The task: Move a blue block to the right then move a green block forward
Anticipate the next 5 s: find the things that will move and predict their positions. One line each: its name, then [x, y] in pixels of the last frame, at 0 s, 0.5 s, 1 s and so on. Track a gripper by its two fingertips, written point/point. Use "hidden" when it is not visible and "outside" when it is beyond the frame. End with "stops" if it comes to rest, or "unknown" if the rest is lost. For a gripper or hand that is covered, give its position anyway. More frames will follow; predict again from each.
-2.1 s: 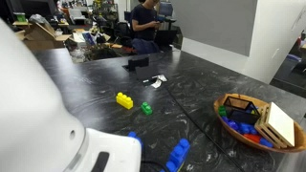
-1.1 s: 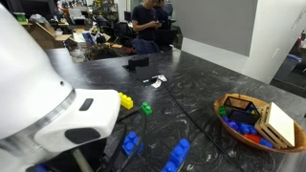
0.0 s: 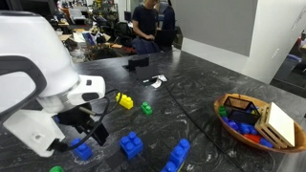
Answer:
gripper: [102, 142]/[83, 132] [93, 143]/[76, 130] [84, 144]/[73, 127] [82, 146]/[74, 127] [61, 154]/[68, 130] [59, 156]/[71, 132] [59, 156]/[79, 133] [63, 158]/[87, 137] [70, 156]/[87, 142] [76, 152]/[84, 144] [74, 148]/[83, 140]

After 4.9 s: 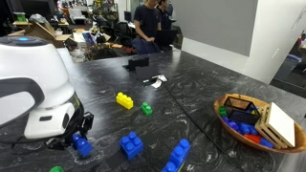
small blue block: [82, 145] [75, 157] [74, 170] hidden hidden hidden [90, 170] stops
gripper: [76, 148]/[84, 140] [67, 159]/[78, 150] outside outside outside outside outside/[98, 165] [39, 164]/[74, 143] outside/[63, 148] outside/[59, 148] outside/[59, 149]

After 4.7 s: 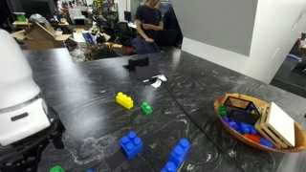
green block: [56, 170] [56, 170] [56, 170] [56, 170] [56, 170] [56, 170] [56, 170] hidden hidden [54, 166] [57, 158]
gripper: outside/[59, 149] outside/[58, 149] outside/[53, 155] outside/[47, 158] outside/[45, 158] outside/[38, 155] outside/[37, 164] outside/[50, 164] outside/[58, 168] [67, 168]/[63, 161] [67, 151]/[64, 143]

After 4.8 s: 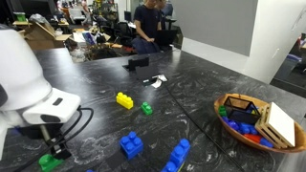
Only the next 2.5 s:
green block: [51, 161] [65, 152] [79, 144] [90, 137] stops
gripper: [67, 156]/[64, 148] [73, 147]/[71, 138] [91, 141]/[91, 132] [92, 144]/[96, 136] [94, 140]/[100, 134] [88, 138]/[101, 126]

